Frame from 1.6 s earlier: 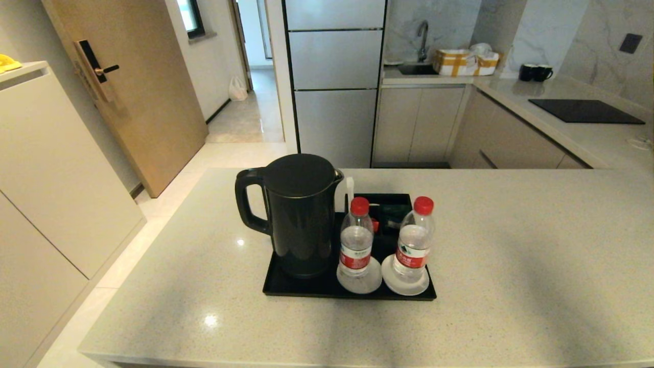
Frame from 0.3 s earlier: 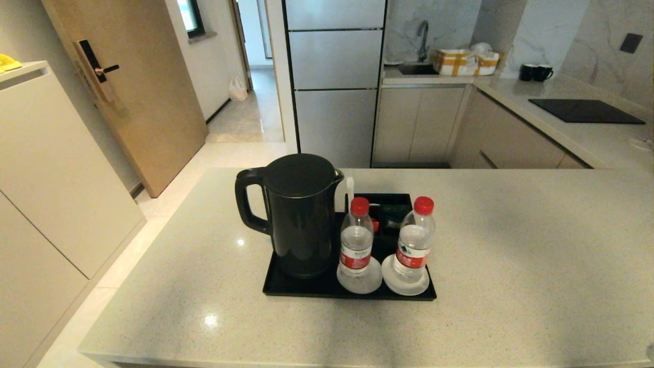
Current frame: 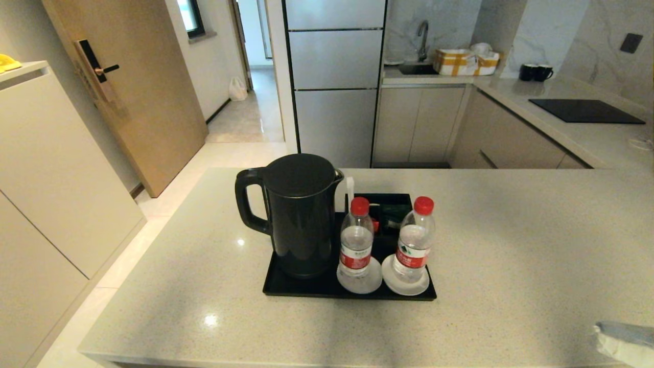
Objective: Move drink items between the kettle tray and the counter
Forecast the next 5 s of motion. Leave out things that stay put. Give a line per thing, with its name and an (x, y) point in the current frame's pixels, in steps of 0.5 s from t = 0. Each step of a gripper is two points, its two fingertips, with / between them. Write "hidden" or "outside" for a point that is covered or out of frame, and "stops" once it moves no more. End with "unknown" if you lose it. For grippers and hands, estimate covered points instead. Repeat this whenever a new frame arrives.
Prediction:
clear water bottle with red cap: (414, 242) (409, 237) (404, 233) (394, 229) (398, 231) (413, 240) (414, 239) (414, 239) (414, 239) (435, 222) (471, 196)
robot's right gripper: (582, 343)/(588, 331) (454, 301)/(477, 275) (376, 248)/(415, 230) (360, 249)/(402, 229) (370, 246)/(413, 228) (382, 243)/(423, 227) (382, 243)/(423, 229) (383, 244)/(423, 230) (387, 242)/(420, 231) (397, 236)/(416, 230) (437, 196)/(458, 194)

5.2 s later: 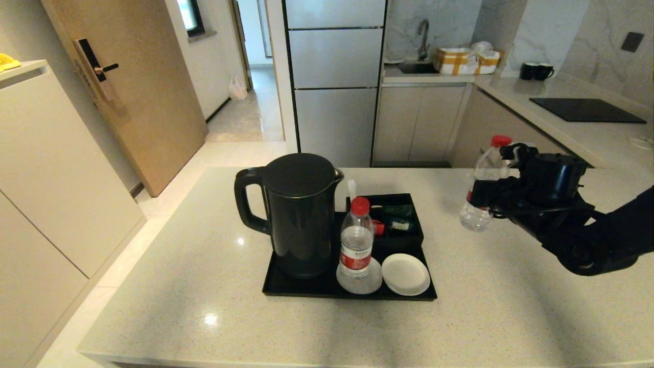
clear water bottle with red cap: (485, 185) (478, 198) (471, 207) (466, 211) stops
robot's right gripper: (463, 182)/(484, 182) (468, 194)/(488, 194) (451, 209)/(470, 209) (442, 224)/(459, 223) (438, 230)/(462, 228) (437, 223)/(468, 220) (440, 224)/(476, 217) (456, 235)/(496, 228) (514, 226)/(542, 221) (544, 253)/(546, 252) (528, 250)/(529, 250)

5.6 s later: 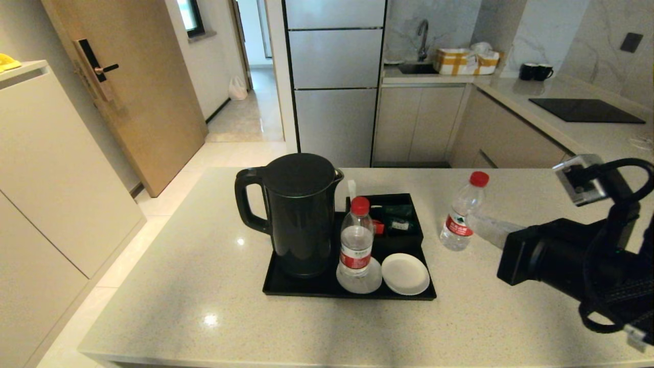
clear water bottle with red cap: (357, 244) (357, 244) (357, 244) (357, 244) (357, 244) (357, 244) (357, 244) (360, 241) (365, 237) (377, 222) (420, 208)
robot's right gripper: (463, 225)/(464, 224) (397, 247)/(399, 246) (367, 278)/(394, 265) (345, 278)/(384, 261) (343, 259)/(386, 243) (341, 260)/(384, 245) (337, 262)/(380, 247) (337, 254)/(379, 241) (347, 250)/(369, 243) (353, 241)/(375, 235) (394, 220)/(417, 214)

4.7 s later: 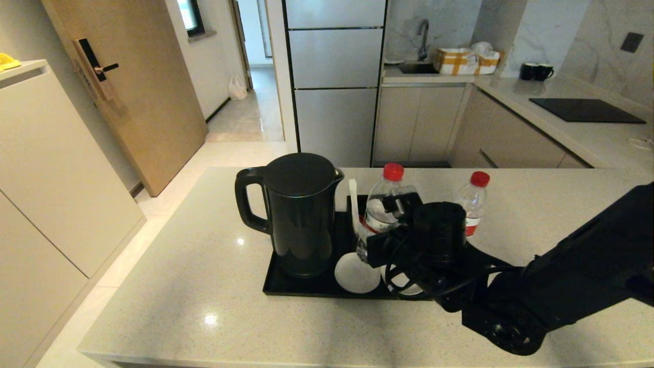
clear water bottle with red cap: (381, 216) (440, 206) (514, 224) (584, 234) (640, 256) (644, 264) (640, 269) (637, 272) (635, 270) stops
robot's right gripper: (360, 232)/(382, 226) (415, 224)/(440, 219) (482, 246)/(510, 243) (549, 245)/(580, 249) (610, 251)/(644, 262) (639, 275)/outside (628, 261)/outside (607, 277)/(639, 287) (601, 280)/(638, 291) (595, 272)/(650, 288) (595, 273)/outside

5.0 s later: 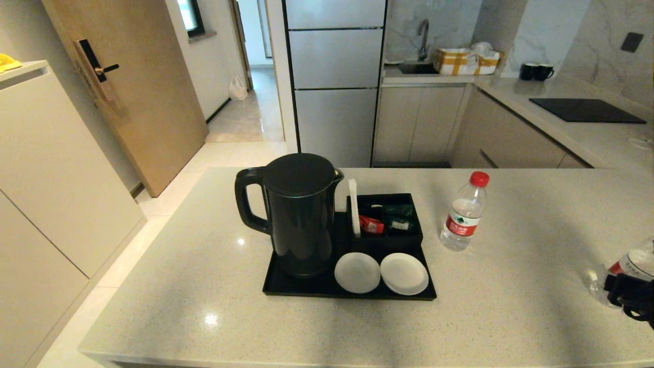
robot's right gripper: (595, 273)/outside (605, 262)/outside (652, 183)/outside outside outside outside outside outside stops

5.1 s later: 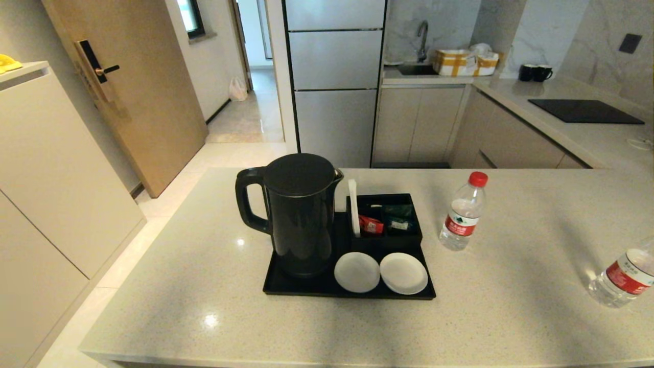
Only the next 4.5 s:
robot's right gripper: outside outside outside (581, 262)/(621, 265) (503, 230)/(551, 233) (445, 199)/(490, 204) (446, 198)/(490, 204) (448, 206)/(487, 210) (458, 207)/(480, 210) (453, 200)/(475, 201)

